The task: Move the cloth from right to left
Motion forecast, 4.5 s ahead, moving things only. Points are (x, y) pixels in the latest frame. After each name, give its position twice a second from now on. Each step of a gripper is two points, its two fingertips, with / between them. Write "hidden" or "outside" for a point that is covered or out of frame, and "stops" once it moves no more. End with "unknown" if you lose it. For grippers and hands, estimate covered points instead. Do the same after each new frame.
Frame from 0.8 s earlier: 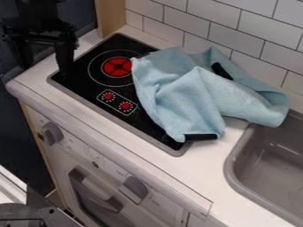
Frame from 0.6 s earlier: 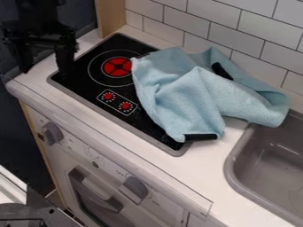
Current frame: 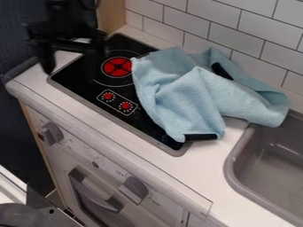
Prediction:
light blue cloth: (203, 92) (203, 92) (203, 92) (203, 92) (200, 94) (173, 92) (138, 84) (124, 82) (120, 82) (119, 82)
black robot gripper: (48, 74)/(90, 81) (82, 74)/(122, 78) (103, 85)/(134, 89) (125, 95)/(147, 99) (126, 101)/(134, 105) (94, 79)/(101, 84) (55, 57)/(63, 61) (45, 55)/(52, 58) (43, 50)/(62, 57) (33, 45)/(68, 54)

